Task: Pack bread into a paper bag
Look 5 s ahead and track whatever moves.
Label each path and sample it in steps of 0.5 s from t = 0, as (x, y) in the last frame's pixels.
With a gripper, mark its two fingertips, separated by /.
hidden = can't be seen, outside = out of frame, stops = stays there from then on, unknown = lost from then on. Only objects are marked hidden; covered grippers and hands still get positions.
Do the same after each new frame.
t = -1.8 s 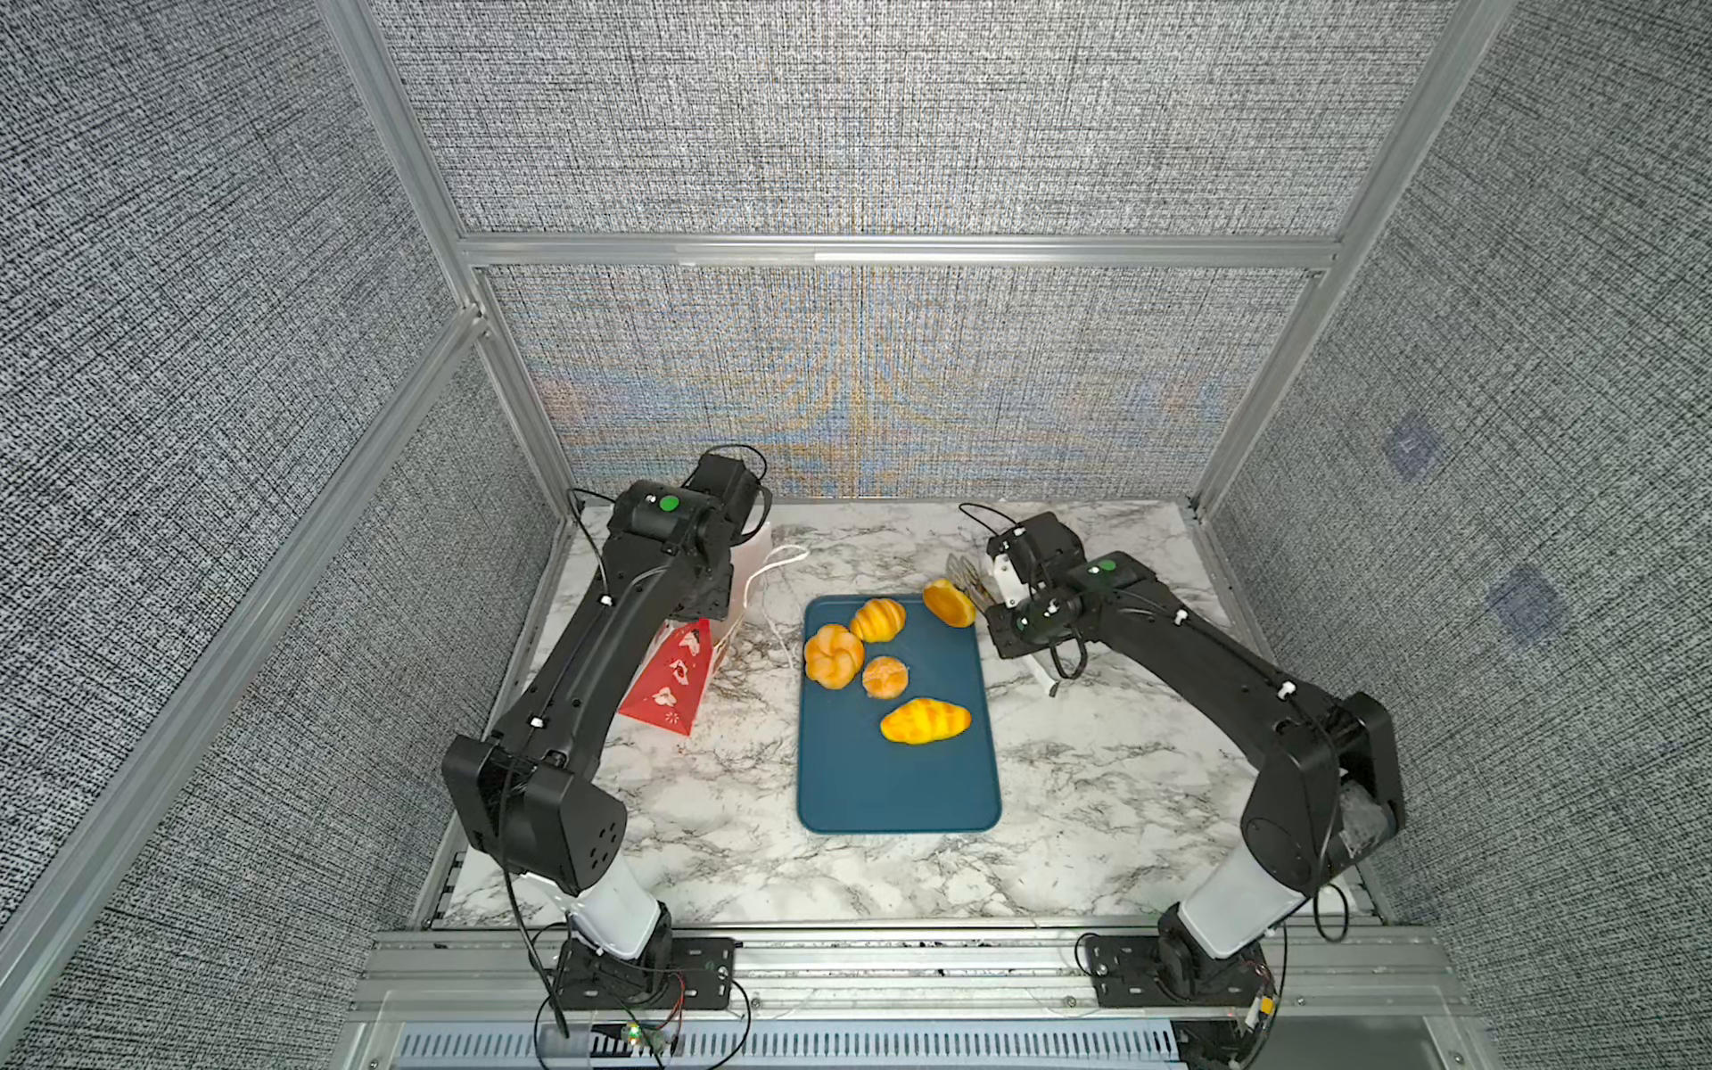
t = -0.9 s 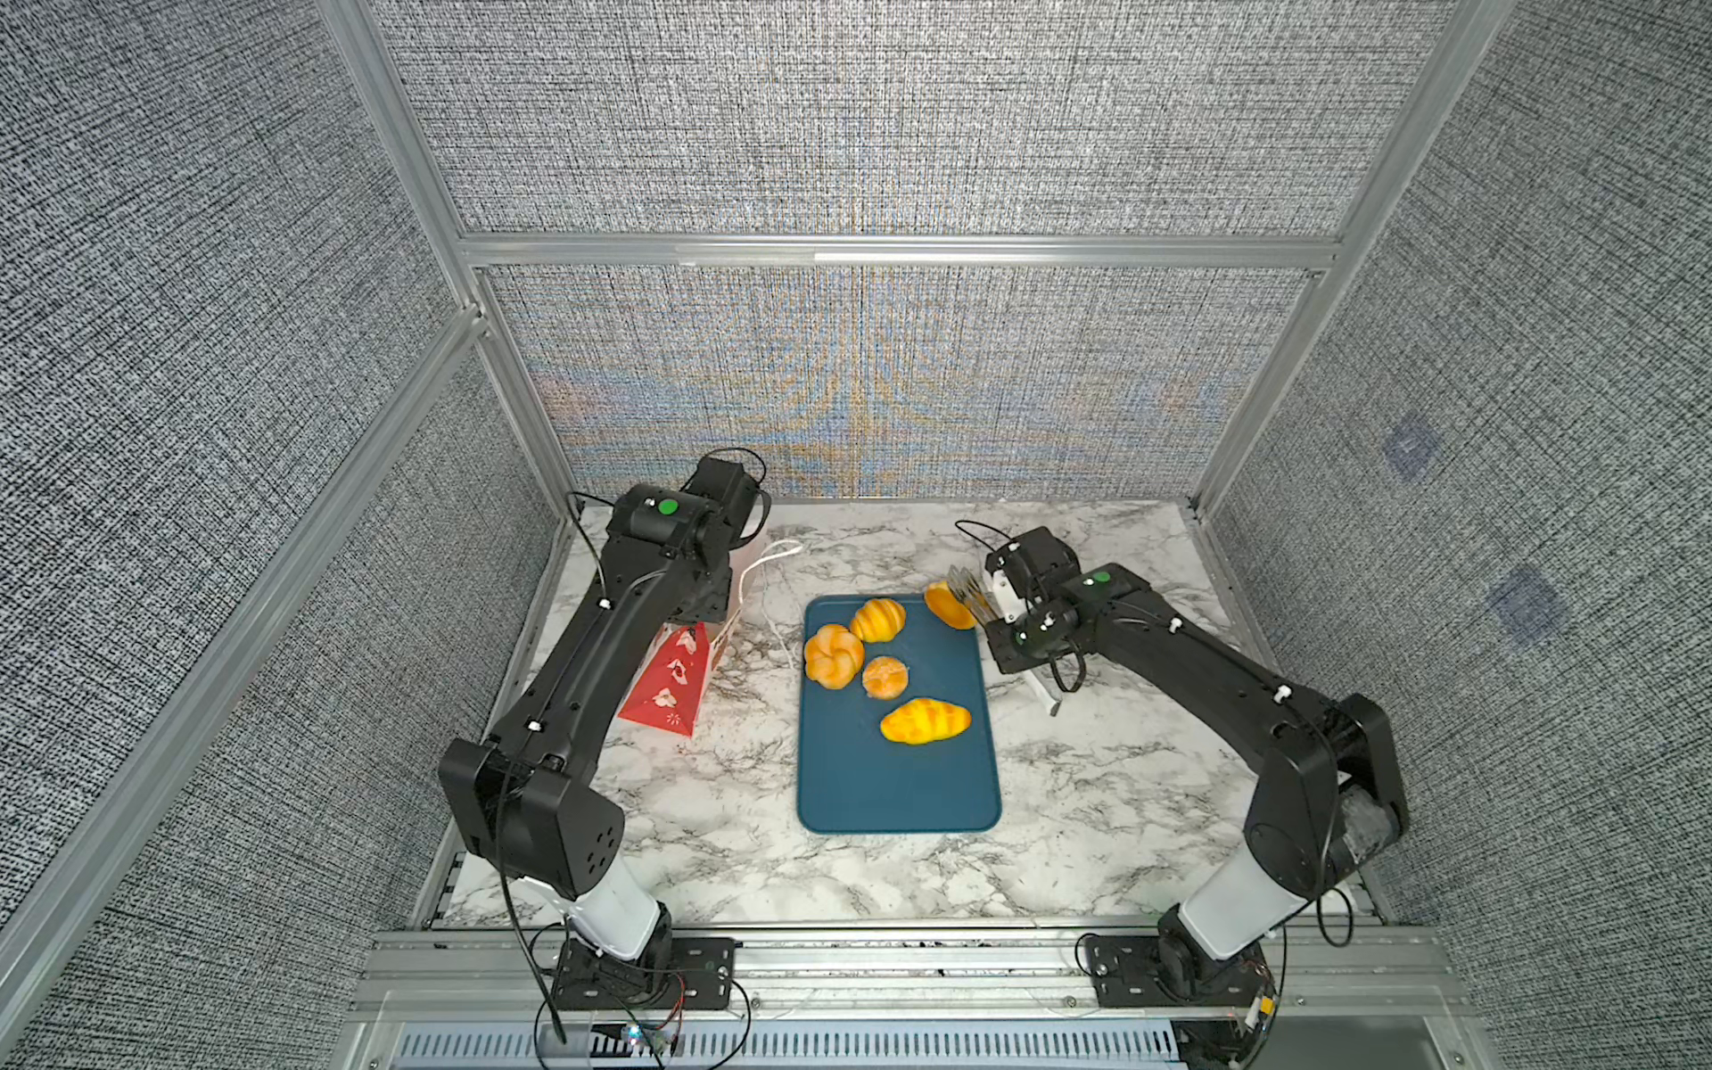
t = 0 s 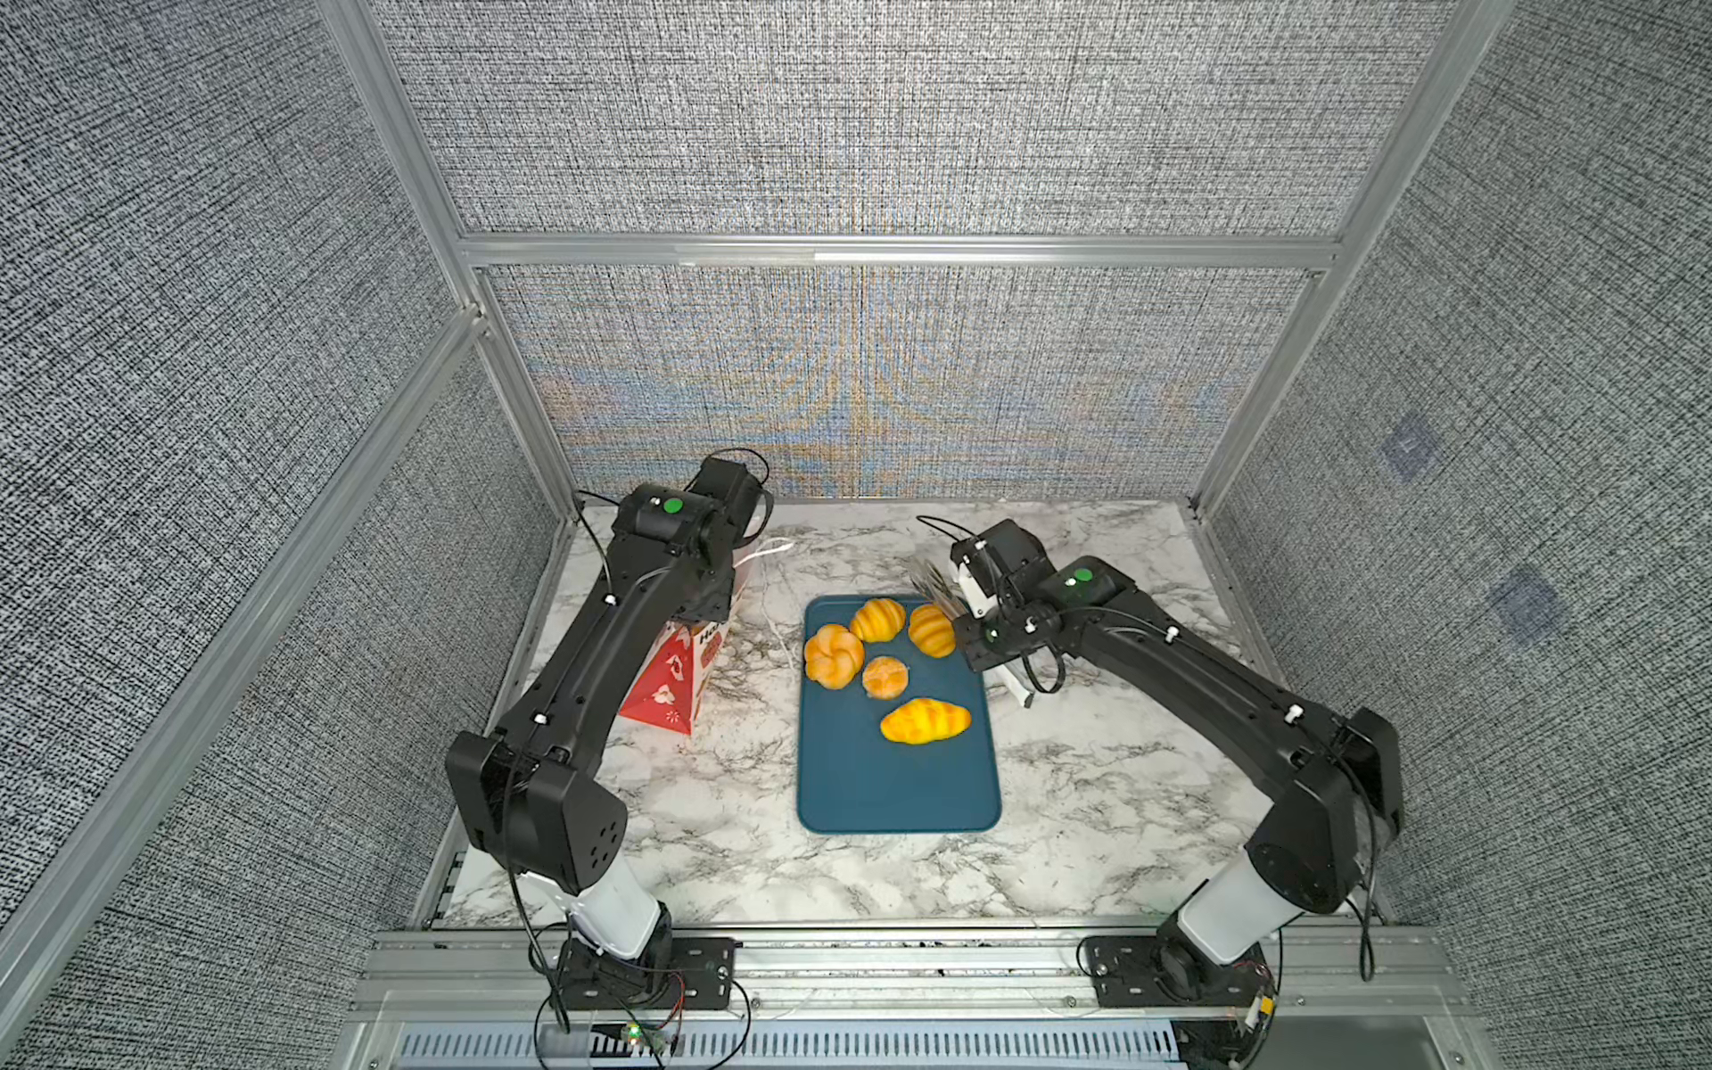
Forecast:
robot's right gripper: (966, 647)/(985, 640) (984, 671)/(1004, 664) (977, 677)/(1009, 666) (971, 681)/(1005, 668) (965, 683)/(999, 670) (961, 680)/(996, 667) (964, 674)/(999, 661) (977, 683)/(1012, 667) stops

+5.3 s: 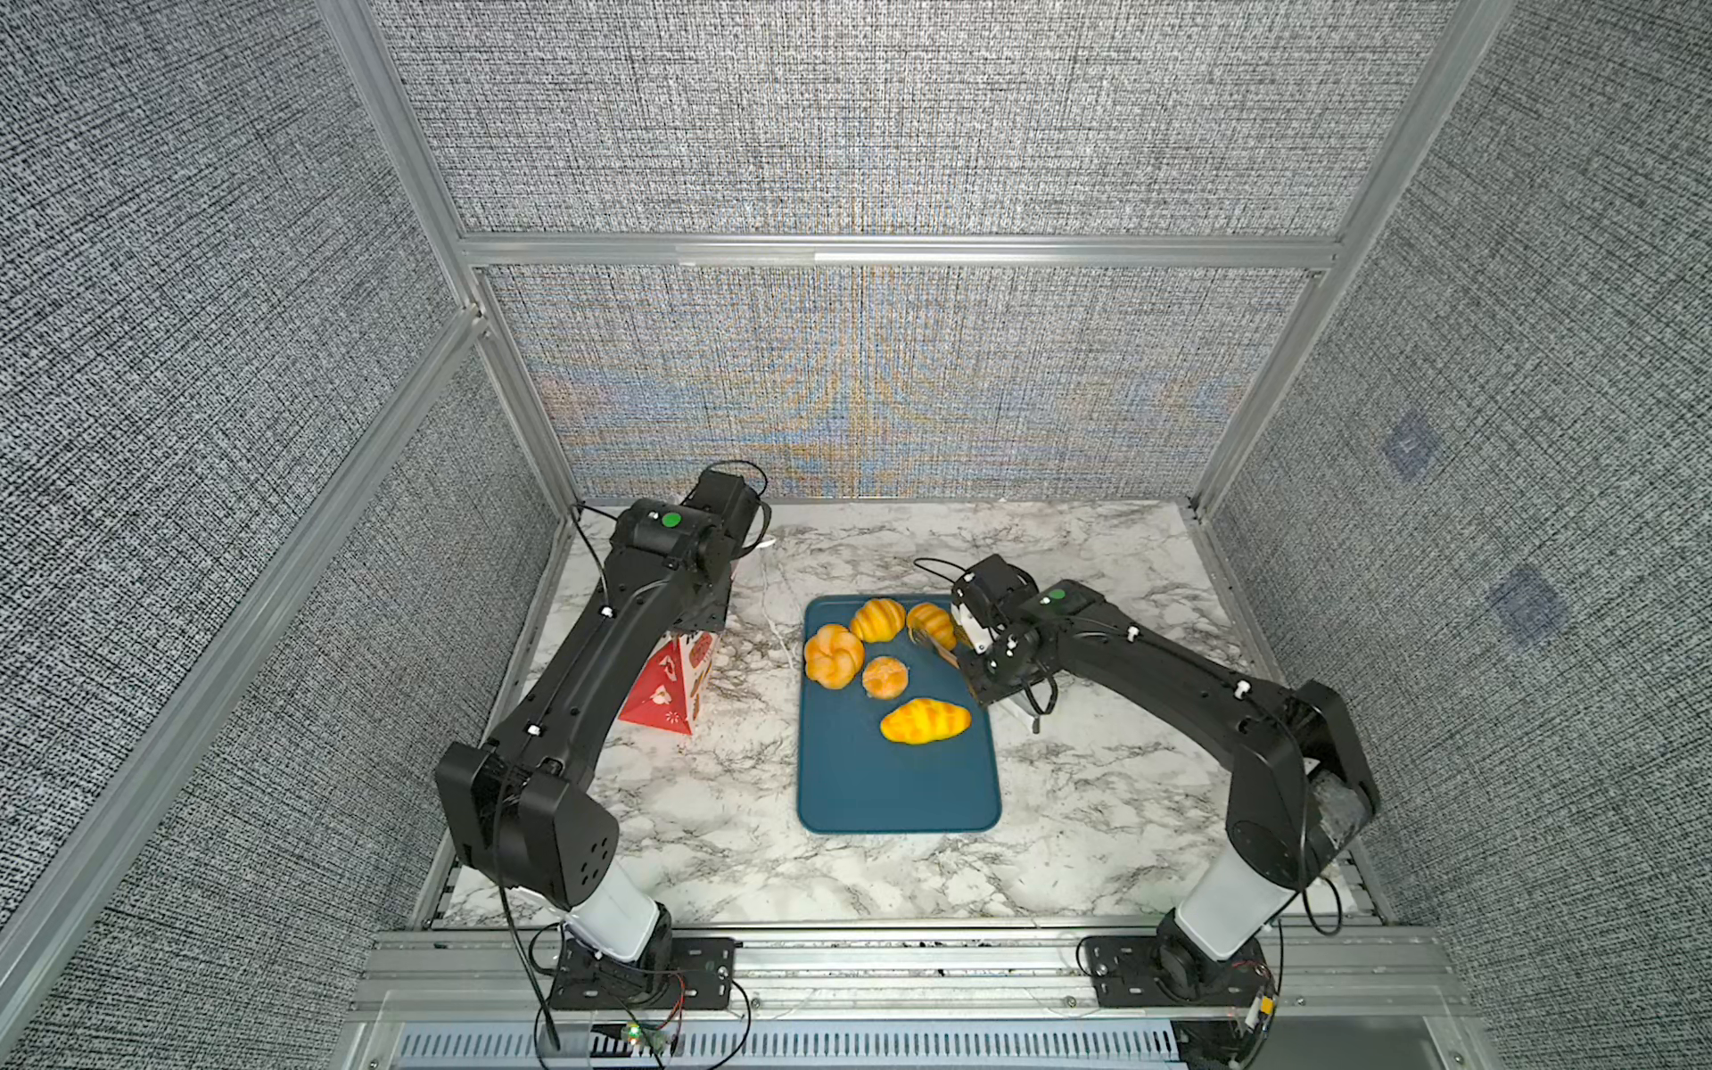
striped oval bread: (931, 626) (931, 626) (929, 626) (928, 617) (919, 593) (896, 551) (871, 500) (835, 490) (792, 507) (762, 531) (755, 540)
robot's right gripper: (972, 690)/(1000, 678) (974, 690)/(999, 679) (976, 688)/(997, 679) (976, 678)/(996, 669) (974, 655)/(994, 648) (951, 621)/(972, 612) (935, 578)/(957, 570) (906, 572)/(928, 563) (882, 589)/(903, 579) (845, 621)/(865, 609) (842, 623)/(863, 610)

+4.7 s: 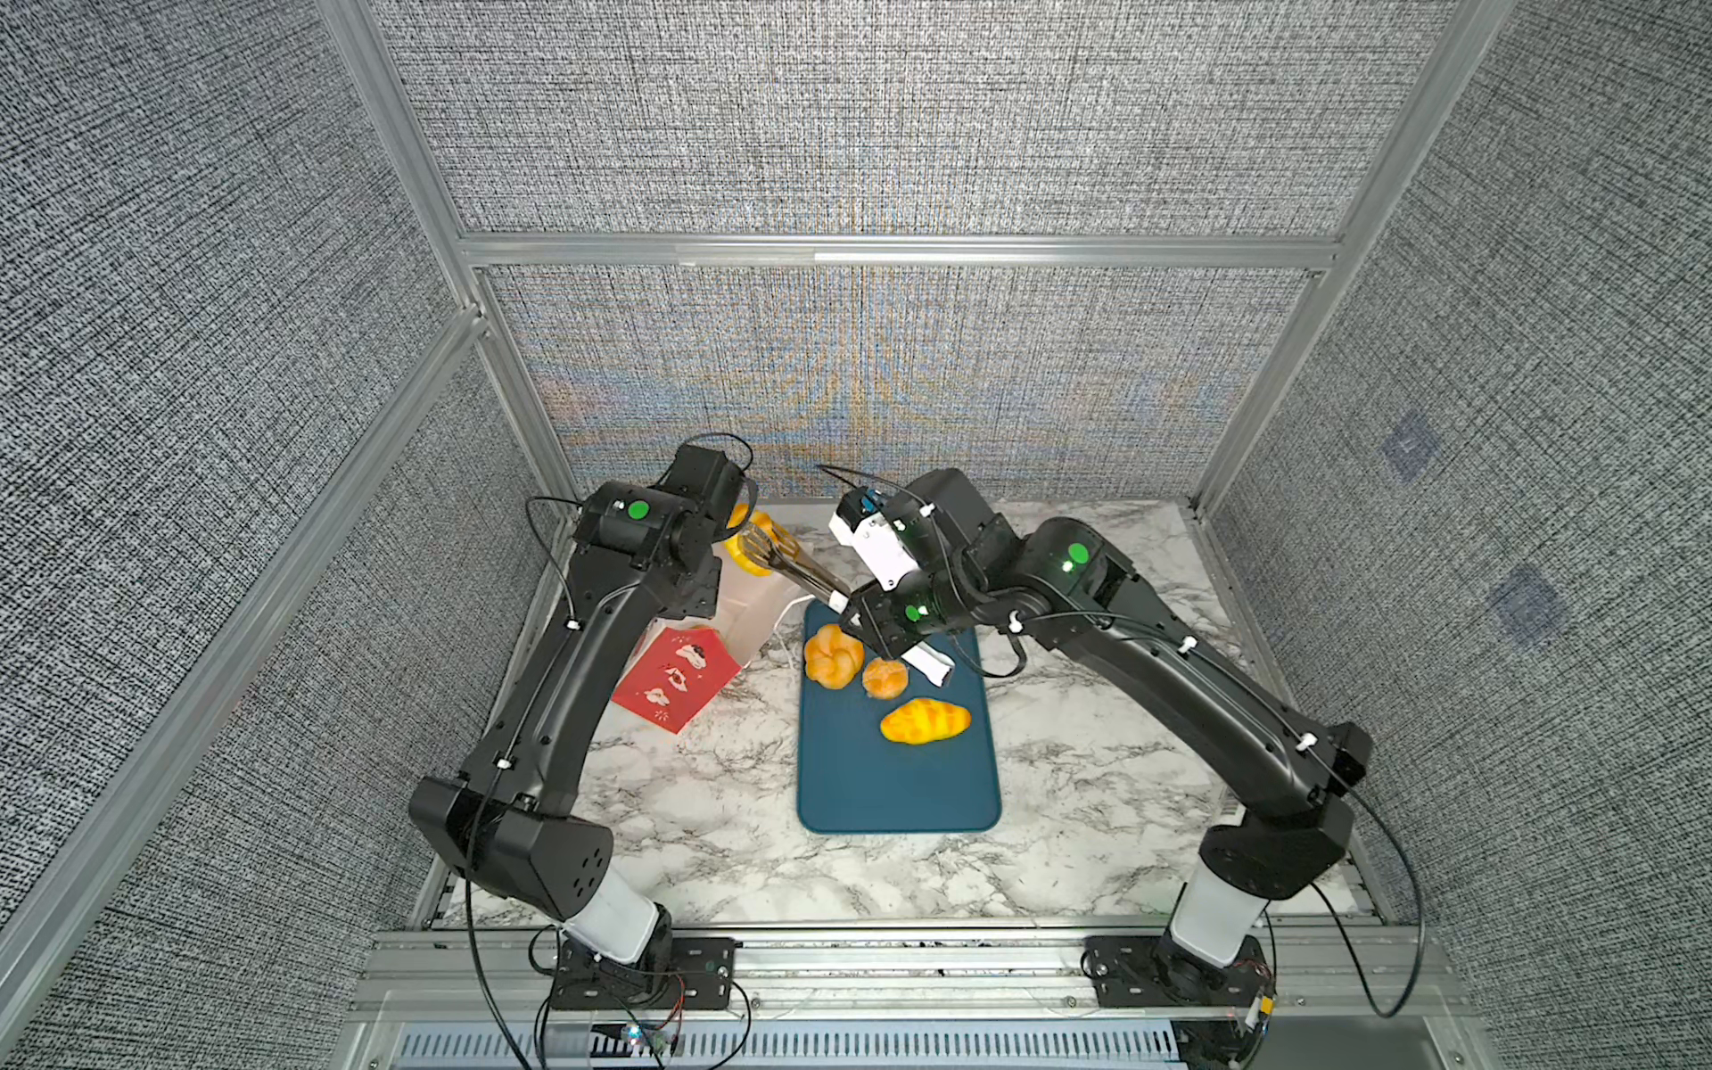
striped oval bread: (752, 540) (757, 540) (762, 540) (765, 551) (750, 581) (725, 644) (728, 650) hidden (677, 671) stops
robot's left gripper: (659, 598)/(663, 599) (662, 597)/(666, 597) (663, 596)/(667, 597) (663, 593)/(667, 593) (664, 592)/(668, 593) (665, 591)/(669, 592) (666, 592)/(671, 592) (661, 598)/(665, 599) (634, 614)/(637, 614) stops
robot's right gripper: (841, 624)/(862, 611) (846, 621)/(866, 608) (857, 622)/(878, 608) (862, 635)/(882, 621) (850, 630)/(879, 610) (850, 625)/(881, 604) (864, 623)/(895, 603) (911, 617)/(943, 600) (928, 641)/(960, 625) (932, 678)/(966, 662) (940, 718)/(973, 703)

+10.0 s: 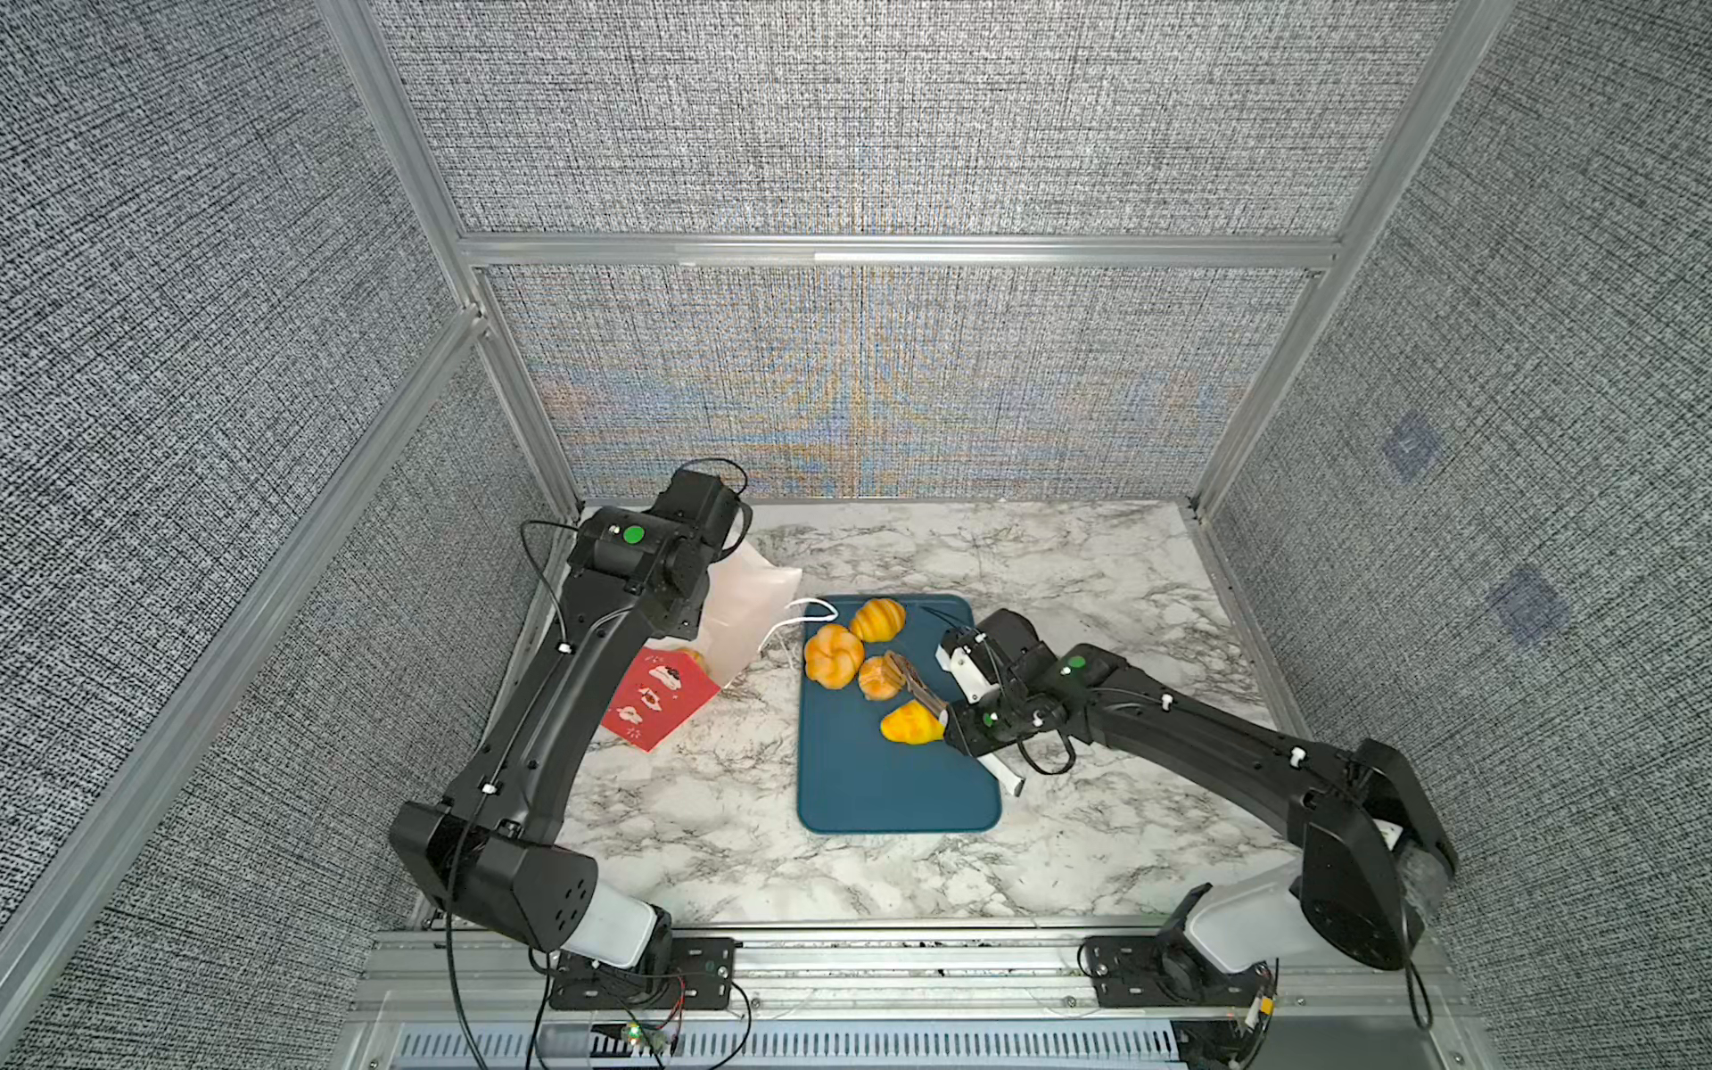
small round bun: (880, 677) (880, 666) (878, 618) (863, 582) (828, 567) (793, 552) (769, 544) (758, 543) (753, 552) (752, 558) (692, 615)
robot's right gripper: (946, 740)/(961, 735) (947, 729)/(960, 724) (948, 693)/(960, 688) (951, 638)/(963, 634) (944, 586)/(957, 582) (896, 615)/(908, 609) (859, 622)/(870, 616) (849, 615)/(861, 609) stops

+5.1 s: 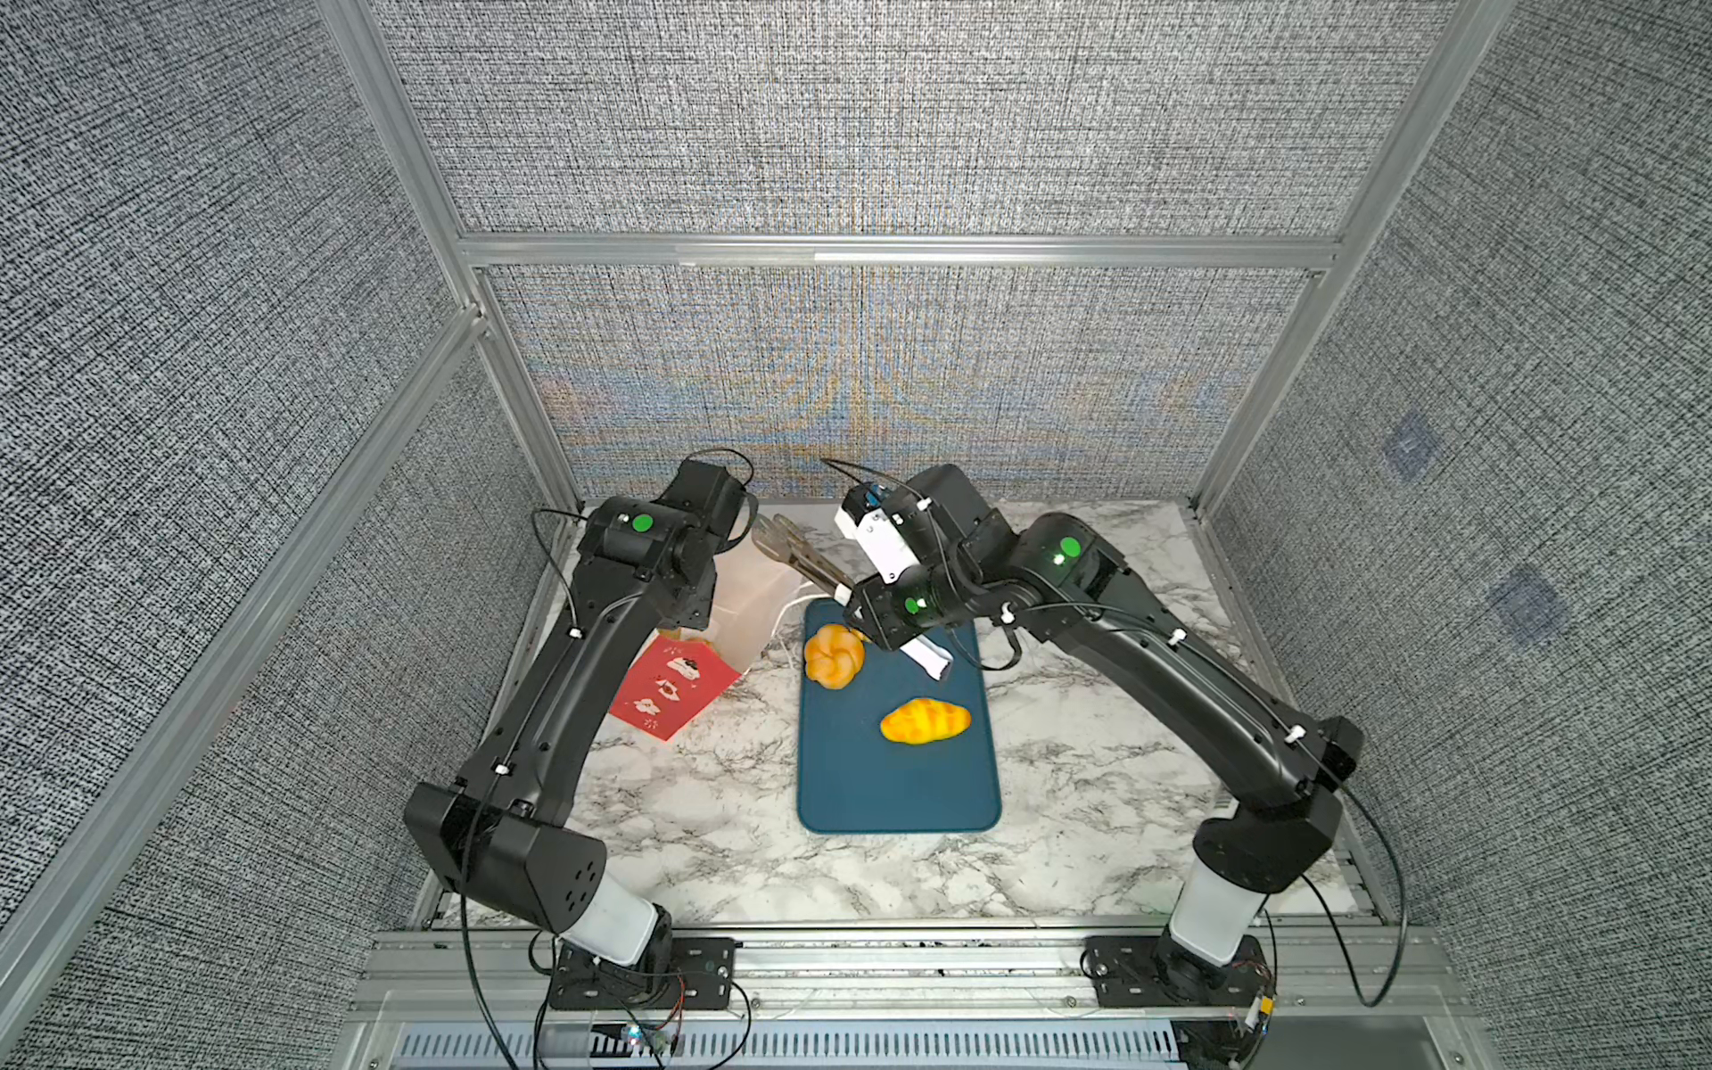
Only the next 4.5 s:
small round bun: (677, 629) (701, 630) stops
robot's right gripper: (846, 616)/(867, 604) (873, 603)/(894, 591) (915, 621)/(938, 610) (941, 656)/(963, 647) (960, 700)/(983, 691) (981, 713)/(1003, 702) (990, 727)/(1010, 713) (971, 792)/(990, 779) (978, 834)/(998, 823) (961, 821)/(980, 811)

